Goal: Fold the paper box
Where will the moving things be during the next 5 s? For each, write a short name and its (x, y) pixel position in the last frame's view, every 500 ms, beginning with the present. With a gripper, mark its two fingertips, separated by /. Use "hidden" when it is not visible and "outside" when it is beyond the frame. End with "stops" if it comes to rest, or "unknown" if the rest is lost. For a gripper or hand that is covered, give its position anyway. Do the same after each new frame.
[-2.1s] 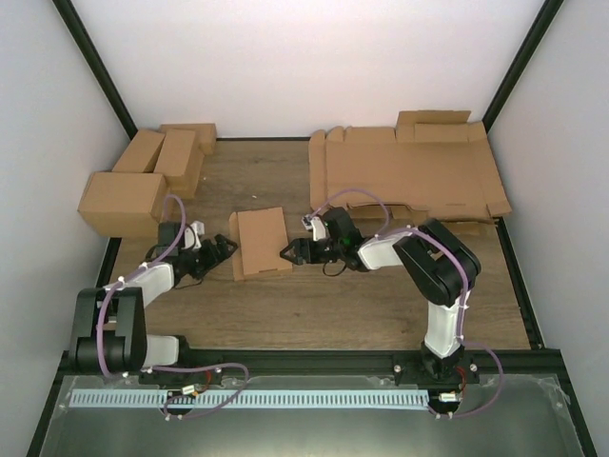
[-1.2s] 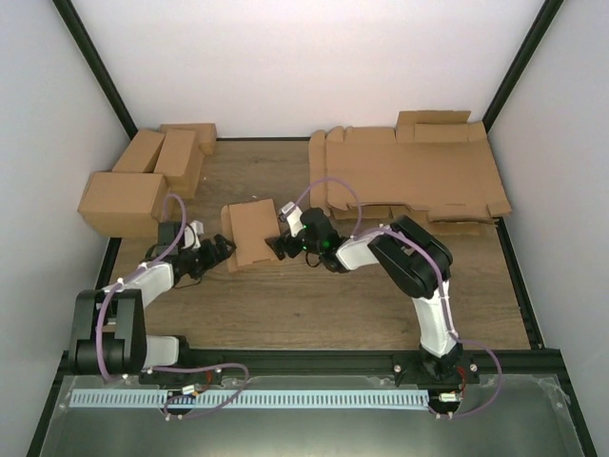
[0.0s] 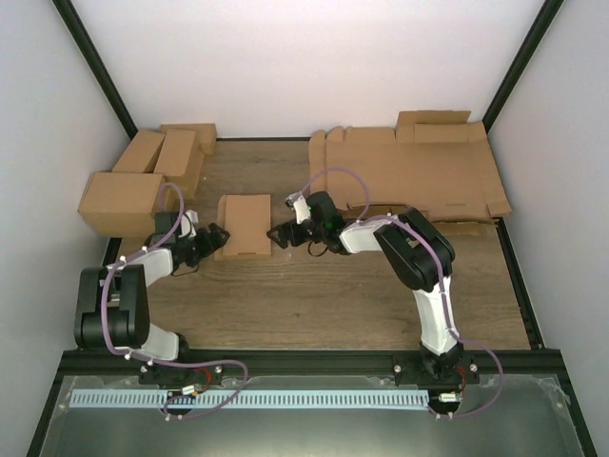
small brown cardboard box: (245, 227) (245, 227) (244, 230) (248, 224) (253, 217) (271, 209) (285, 241) (291, 247) stops
robot's left gripper: (208, 248)/(228, 233) (210, 243)/(229, 228) (205, 243)/(221, 229) (219, 242)/(232, 225) (236, 227)/(247, 212) (254, 212)/(263, 209) (271, 238)/(282, 243) (277, 244)/(284, 256) (272, 250)/(278, 265) stops
robot's right gripper: (267, 234)/(287, 225) (263, 231)/(275, 230) (271, 237)/(274, 237) (283, 241)/(284, 242) (280, 238)/(283, 239) (286, 243)/(290, 244) (316, 251)/(324, 247) (324, 232)/(349, 215) (326, 244)/(343, 233) (326, 227)/(330, 224) (325, 229)/(325, 229)

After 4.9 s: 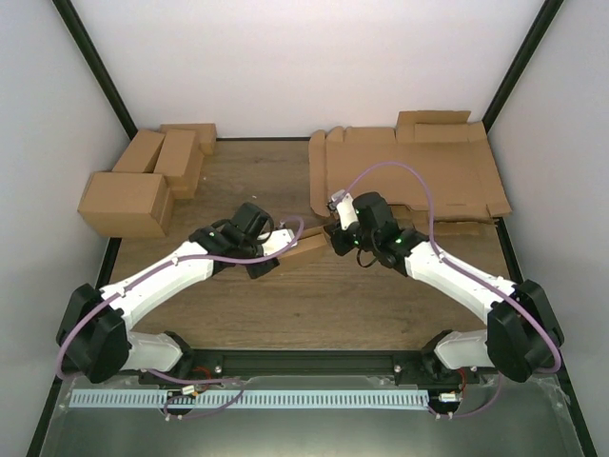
robot's left gripper: (271, 249)/(277, 263) (269, 252)/(276, 266) (269, 251)/(276, 265) (267, 246)/(280, 268) (246, 217)/(279, 236) (240, 236)/(267, 247) (242, 216)/(269, 229) (243, 229)/(255, 241) (245, 238)/(249, 242) (239, 237)/(244, 242) (238, 239)/(239, 240)

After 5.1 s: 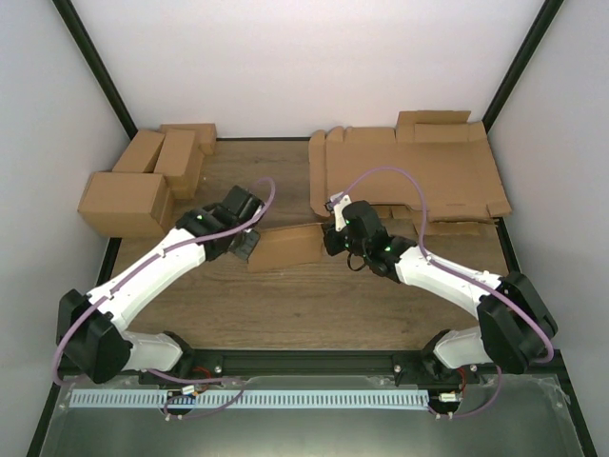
small brown cardboard box: (286, 247) (289, 237) (295, 238) (297, 241) (298, 244) stops
robot's left gripper: (242, 235)/(242, 236) (253, 217)/(254, 217) (258, 219)/(259, 219) (258, 233)/(258, 233) (258, 237)/(259, 237) (258, 239)/(259, 239) (261, 236)/(262, 236) (262, 234)/(263, 234) (260, 242)/(260, 242) (260, 242)/(261, 242) (259, 245)/(266, 243)
robot's right gripper: (323, 226)/(323, 226) (331, 224)/(331, 224) (335, 224)/(335, 224) stops

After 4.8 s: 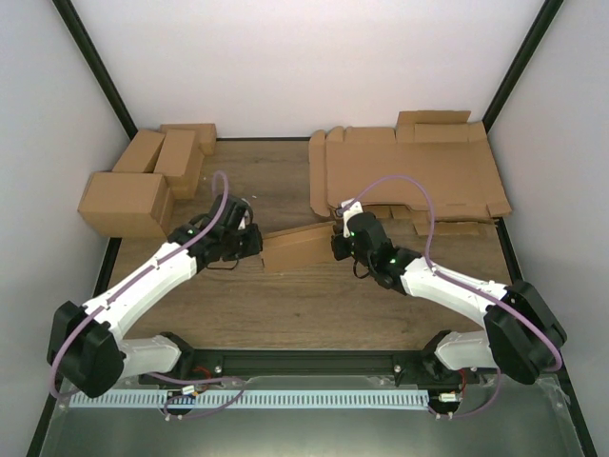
robot's left gripper: (259, 243)/(261, 242) (260, 245)/(262, 244) (257, 243)/(258, 243) (252, 246)/(252, 246) (248, 247)/(249, 247) (244, 252)/(251, 249) (246, 246)/(256, 241) (245, 246)/(248, 244) (249, 248)/(250, 247) (247, 250)/(248, 249) (249, 256)/(250, 256)

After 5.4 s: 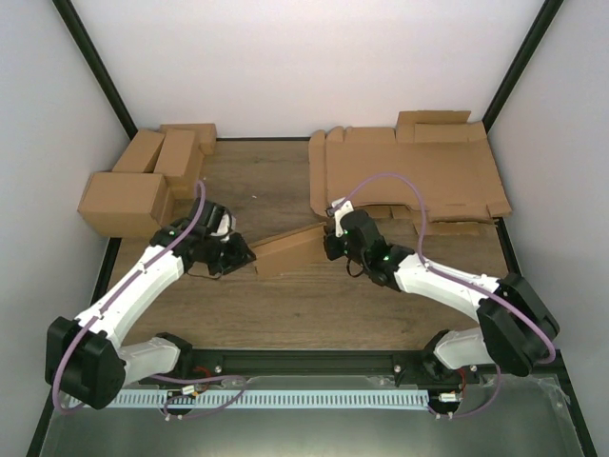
small brown cardboard box: (288, 249) (288, 249) (289, 252) (289, 253) (289, 254) (289, 254) (290, 256) (292, 259) (293, 260) stops
robot's left gripper: (246, 262)/(254, 257) (238, 234)/(256, 224) (249, 244)/(256, 241) (248, 248)/(260, 243) (264, 220)/(267, 221) (281, 227)/(298, 247) (292, 239)/(302, 254) (293, 243)/(299, 250) (293, 245)/(307, 263) (293, 252)/(307, 265) (295, 256)/(304, 266)

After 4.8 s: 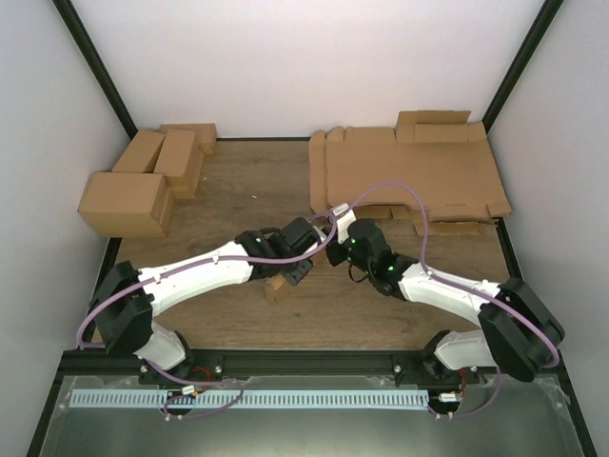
robot's left gripper: (294, 255)/(303, 265) (295, 256)/(304, 266) (296, 254)/(304, 264) (295, 252)/(304, 262) (294, 252)/(303, 262) (292, 254)/(304, 267) (292, 254)/(303, 268) (291, 254)/(303, 267) (291, 224)/(320, 246) (285, 252)/(285, 252) (284, 271)/(285, 270)
robot's right gripper: (324, 231)/(325, 231) (341, 239)/(345, 237) (336, 228)/(340, 227) (328, 225)/(335, 226) (330, 232)/(335, 232) (335, 244)/(341, 244) (328, 223)/(328, 223) (317, 230)/(317, 230) stops

